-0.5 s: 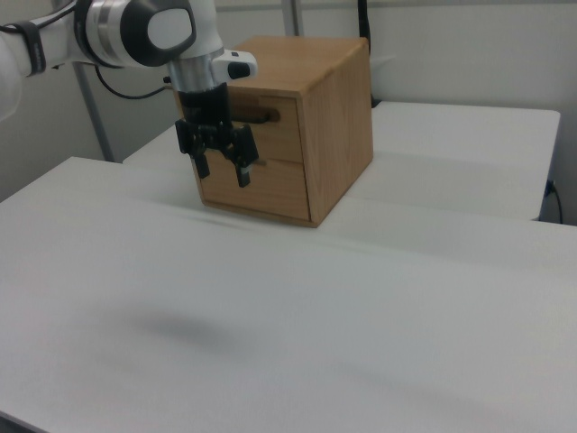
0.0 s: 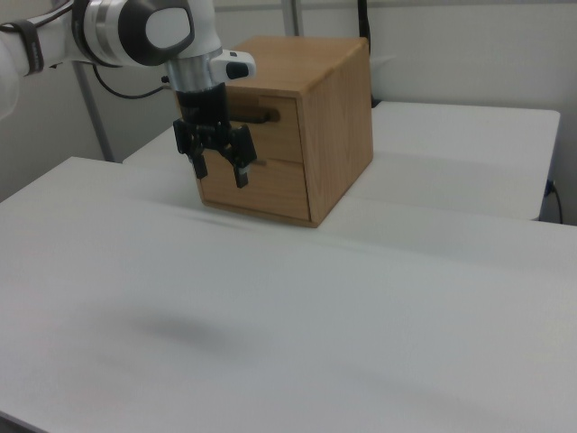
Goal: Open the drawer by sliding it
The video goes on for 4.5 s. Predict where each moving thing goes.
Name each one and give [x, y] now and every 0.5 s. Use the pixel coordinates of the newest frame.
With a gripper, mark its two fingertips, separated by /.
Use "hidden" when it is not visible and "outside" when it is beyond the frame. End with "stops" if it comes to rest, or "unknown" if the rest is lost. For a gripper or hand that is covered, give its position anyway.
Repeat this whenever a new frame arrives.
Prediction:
wooden drawer with black handle: [242, 124] [242, 124] [242, 124] [242, 124] [242, 124] [242, 124] [238, 129] [230, 138] [214, 154] [204, 165]
gripper: [243, 186]/[205, 178] [234, 178]/[205, 161] [221, 156]/[224, 123] [220, 139]/[226, 113] [238, 137]/[243, 114] [240, 130]/[243, 112] [242, 123]/[243, 117] [221, 141]/[222, 135] [191, 169]/[192, 162] [172, 182]/[172, 158]

